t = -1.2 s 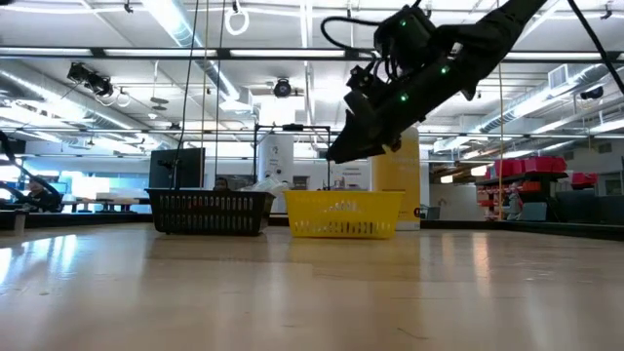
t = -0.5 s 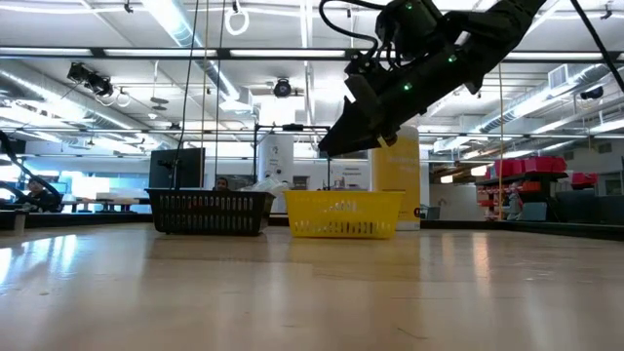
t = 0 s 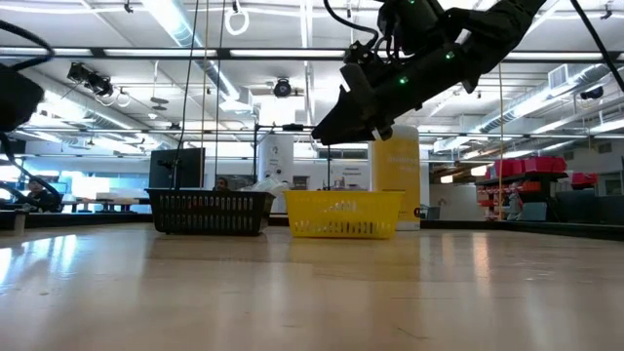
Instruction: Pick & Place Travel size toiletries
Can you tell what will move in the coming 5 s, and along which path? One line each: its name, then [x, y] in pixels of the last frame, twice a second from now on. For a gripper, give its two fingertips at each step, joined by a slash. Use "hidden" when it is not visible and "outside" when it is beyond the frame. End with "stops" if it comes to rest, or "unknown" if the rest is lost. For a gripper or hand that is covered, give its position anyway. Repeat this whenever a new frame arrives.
red toothbrush in clear wrapper: hidden [6, 232] [7, 232] [7, 232] [3, 228] [15, 217] [37, 203] [118, 163] [199, 123] [243, 142] [246, 160]
robot's left gripper: outside outside outside outside outside outside [3, 224]/[1, 224] [155, 162]/[159, 161] [247, 97]/[250, 97] [271, 131]/[273, 134] [256, 166]/[257, 169]
robot's right gripper: [312, 135]/[321, 142] [312, 135]/[321, 141] [312, 135]/[321, 141] [312, 135]/[321, 141] [312, 135]/[321, 141] [312, 135]/[321, 141] [312, 135]/[321, 141] [322, 152]/[328, 159] [345, 165]/[346, 173] [351, 160]/[351, 170] [351, 160]/[351, 170]

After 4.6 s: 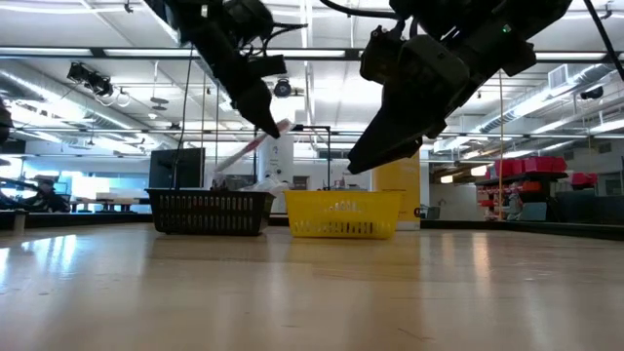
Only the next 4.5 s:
red toothbrush in clear wrapper: [250, 148] [245, 162] [241, 177] [237, 188] stops
robot's left gripper: [276, 135]/[278, 137] [249, 174]/[250, 177] [248, 174]/[251, 178] [238, 104]/[240, 98] [207, 74]/[206, 69] [205, 70]/[205, 70] [200, 92]/[200, 92] [195, 89]/[194, 89] [188, 99]/[188, 99] [176, 91]/[176, 91]
robot's right gripper: [351, 160]/[351, 170] [351, 160]/[351, 170] [352, 157]/[351, 168] [400, 53]/[394, 64] [454, 43]/[454, 43] [512, 58]/[512, 58] [529, 85]/[529, 85] [545, 83]/[545, 83] [516, 91]/[516, 91] [516, 91]/[516, 91]

